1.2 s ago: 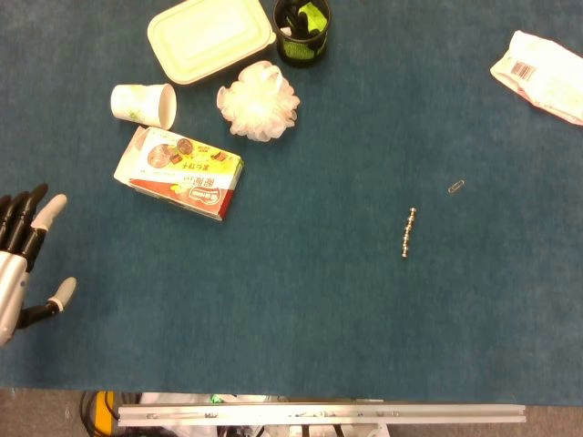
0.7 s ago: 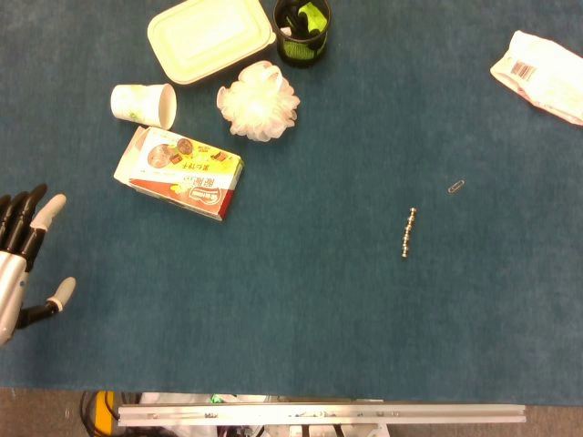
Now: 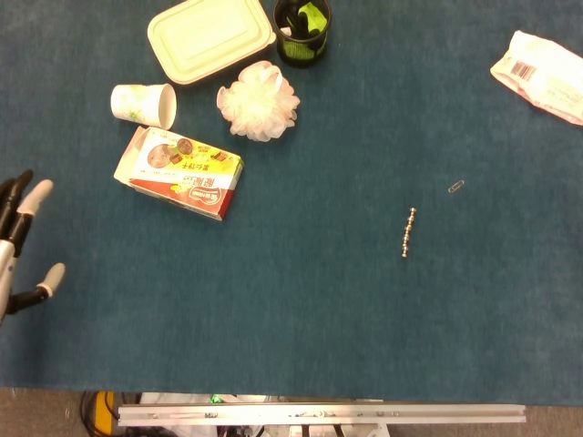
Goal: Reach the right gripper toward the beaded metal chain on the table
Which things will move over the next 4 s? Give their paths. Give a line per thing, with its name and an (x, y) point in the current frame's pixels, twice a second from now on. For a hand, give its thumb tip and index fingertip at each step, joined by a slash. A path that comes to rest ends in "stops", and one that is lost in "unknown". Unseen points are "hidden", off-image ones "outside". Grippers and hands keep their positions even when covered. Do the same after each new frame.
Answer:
beaded metal chain: (409, 232) (409, 232) (409, 232) (409, 232) (409, 232) (407, 232) (404, 231) (401, 225) (417, 211)
left robot hand: (61, 266)/(49, 183) (44, 268)/(26, 185) (39, 269)/(20, 186) (34, 269)/(13, 187) (29, 270)/(7, 188) (25, 271)/(2, 189) (21, 271)/(0, 190) (21, 271)/(0, 190) (27, 272)/(4, 190)
right robot hand: outside (540, 238)/(542, 217) (477, 241)/(467, 225) (427, 245)/(410, 235) (411, 247)/(396, 241) (399, 248)/(393, 245) (396, 247)/(391, 245) (393, 242)/(389, 241) (412, 229)/(407, 225)

